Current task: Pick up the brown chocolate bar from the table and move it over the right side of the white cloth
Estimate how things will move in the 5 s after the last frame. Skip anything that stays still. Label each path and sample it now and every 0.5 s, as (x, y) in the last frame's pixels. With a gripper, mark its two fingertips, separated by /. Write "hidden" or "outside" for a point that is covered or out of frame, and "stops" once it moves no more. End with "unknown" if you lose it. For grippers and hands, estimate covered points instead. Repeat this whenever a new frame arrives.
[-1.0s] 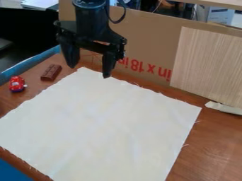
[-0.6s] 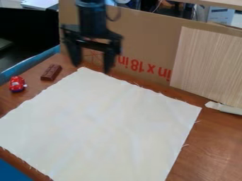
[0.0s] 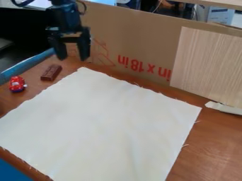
brown chocolate bar: (51, 72) (51, 72) (51, 72) (51, 72) (51, 72) (51, 72) (51, 72) (57, 74) (76, 86) (97, 98) (124, 106)
black robot gripper: (62, 60)/(84, 60) (52, 56)/(72, 55) (51, 54)/(71, 54) (49, 54)/(68, 55) (44, 64)/(63, 65) (40, 72)/(58, 74) (44, 71)/(58, 73) (50, 74)/(64, 76) (70, 86)/(83, 90) (90, 97)/(104, 103) (117, 106)/(132, 111)

